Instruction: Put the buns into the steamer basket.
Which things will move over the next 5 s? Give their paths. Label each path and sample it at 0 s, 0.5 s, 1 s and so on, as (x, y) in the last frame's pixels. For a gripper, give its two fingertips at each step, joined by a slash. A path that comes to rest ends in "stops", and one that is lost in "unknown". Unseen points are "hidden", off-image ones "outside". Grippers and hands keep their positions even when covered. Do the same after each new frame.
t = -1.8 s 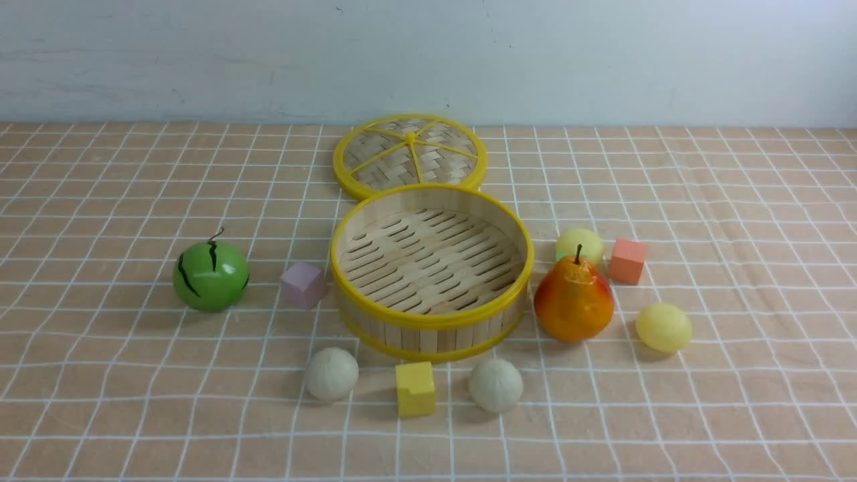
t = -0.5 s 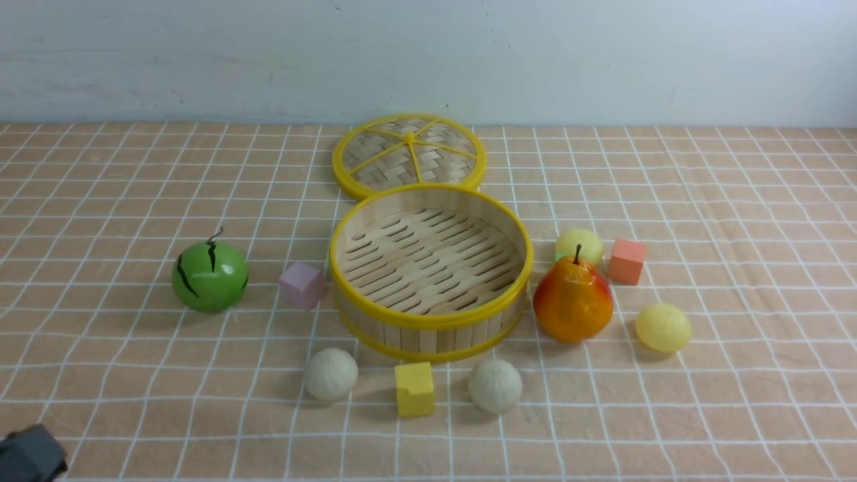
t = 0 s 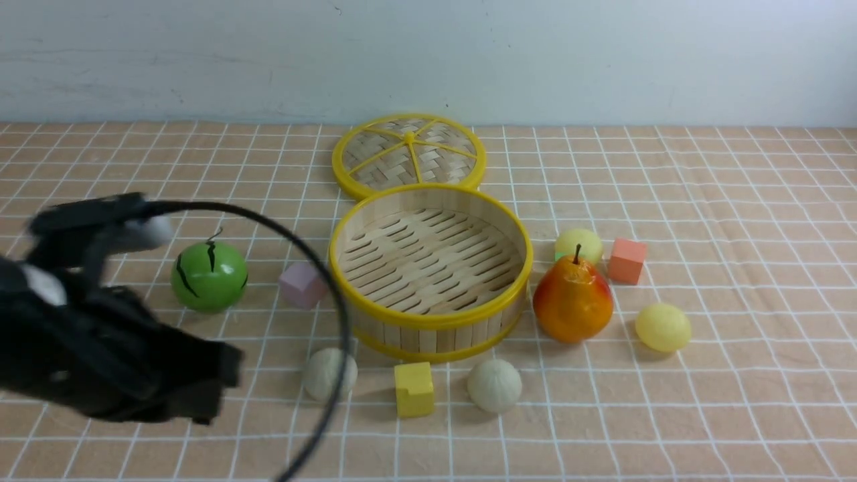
white bun: (331, 374) (331, 374) (330, 375) (348, 325) (375, 258) (375, 273) hidden hidden (375, 273) stops
white bun: (494, 384) (494, 384) (494, 384) (494, 384) (494, 384) (494, 384) (494, 384) (496, 388) (511, 329) (448, 278) (427, 264)
robot's left gripper: (225, 400)/(225, 400) (317, 351)/(327, 353) (319, 353)/(351, 360) (339, 306)/(340, 306) (377, 260)/(394, 265) (446, 269)/(487, 291) (492, 359)/(516, 380) (496, 352)/(519, 373) (517, 335)/(517, 335) (455, 241)/(457, 241) (414, 192)/(465, 203)

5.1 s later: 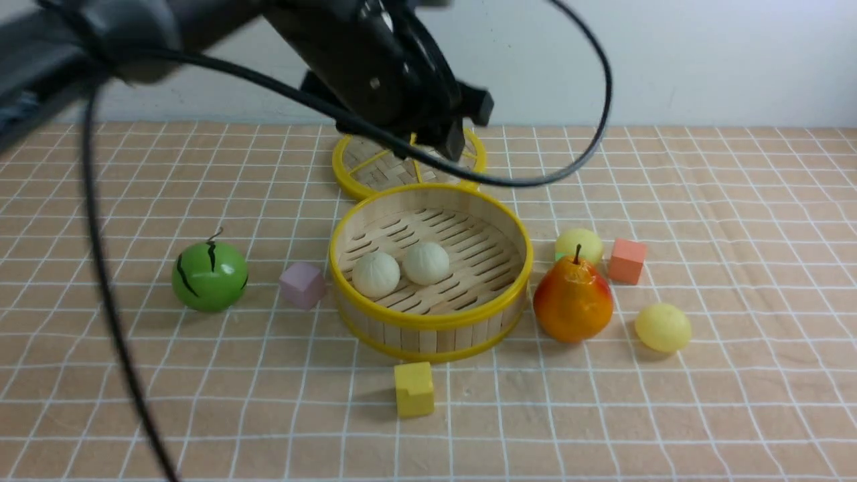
yellow bun: (663, 327) (663, 327) (663, 327) (663, 327) (663, 327) (663, 327) (665, 328) (608, 283) (507, 233) (486, 260) (485, 258)
robot's left gripper: (411, 135)/(456, 142) (267, 235)/(267, 235) (127, 462)/(127, 462) (124, 452)/(124, 452) (125, 455)/(125, 455) (125, 455)/(125, 455) (125, 454)/(125, 455) stops
robot's right gripper: outside outside outside outside (732, 310)/(735, 310) (648, 314)/(684, 315) (648, 311)/(670, 311) (656, 267)/(658, 267) (494, 222)/(498, 221) (480, 224)/(518, 210) (581, 231)/(608, 226)

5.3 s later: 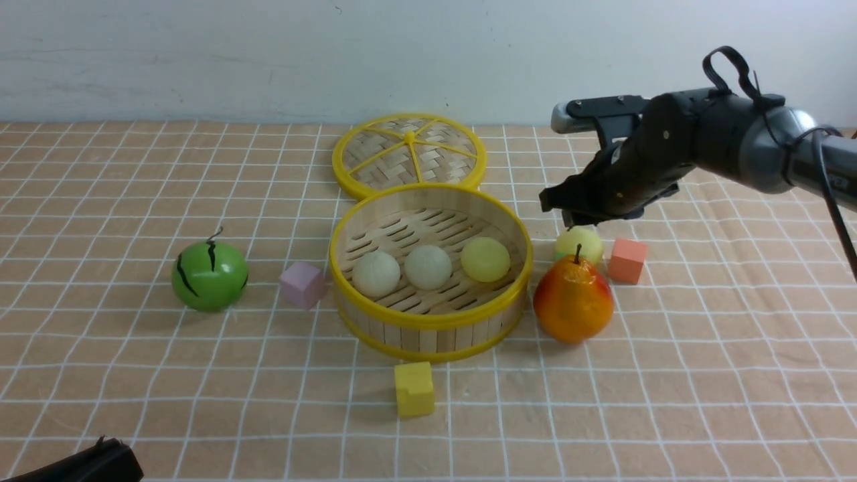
yellow bun: (578, 248) (578, 248) (510, 212) (452, 212) (443, 225) stops
robot's left gripper: (124, 456)/(129, 460) (123, 456)/(130, 461) (123, 455)/(131, 462) (124, 458)/(133, 465) (124, 458)/(134, 465) (123, 457)/(135, 466) (122, 457)/(136, 467) (121, 456)/(137, 468) (121, 457)/(138, 469) (120, 457)/(139, 471) outside
robot's right gripper: (566, 220)/(591, 217) (572, 234)/(579, 233) (517, 150)/(519, 149) (441, 201)/(450, 198) (471, 167)/(512, 153) (699, 288)/(699, 288) (844, 368)/(845, 367) outside outside stops

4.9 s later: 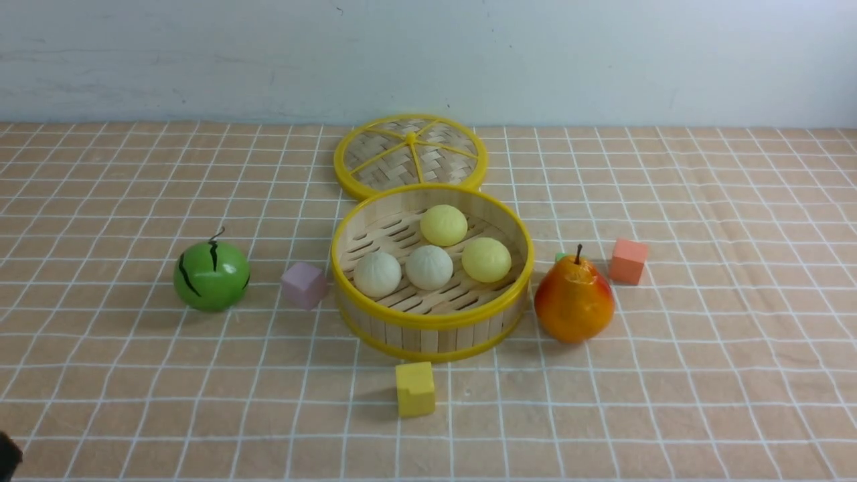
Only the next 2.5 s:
robot's left gripper: (5, 449)/(7, 449) outside stops

